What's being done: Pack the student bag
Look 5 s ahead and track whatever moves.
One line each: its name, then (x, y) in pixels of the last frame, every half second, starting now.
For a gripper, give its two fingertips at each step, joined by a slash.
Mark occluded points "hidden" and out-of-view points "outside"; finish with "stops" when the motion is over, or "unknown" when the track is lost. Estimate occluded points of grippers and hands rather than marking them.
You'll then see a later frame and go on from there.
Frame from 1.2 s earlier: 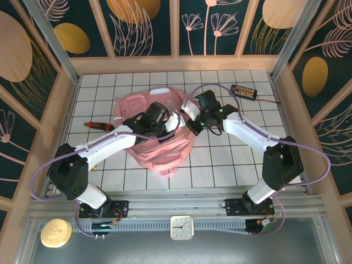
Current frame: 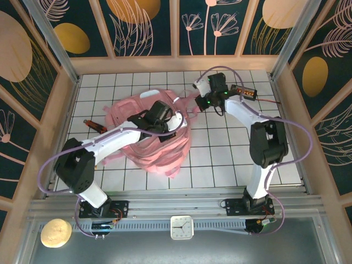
robot's left gripper: (174, 129)/(174, 130) (170, 104)/(182, 122) (125, 116)/(147, 116) (109, 118)/(131, 114) (90, 128)/(110, 120) (86, 130)/(105, 122) (97, 120)/(117, 117) stops
robot's right gripper: (197, 101)/(197, 100) (217, 95)/(227, 93) (240, 103)/(254, 105) (243, 108)/(257, 111) (236, 115)/(250, 116) (237, 119)/(252, 120) stops

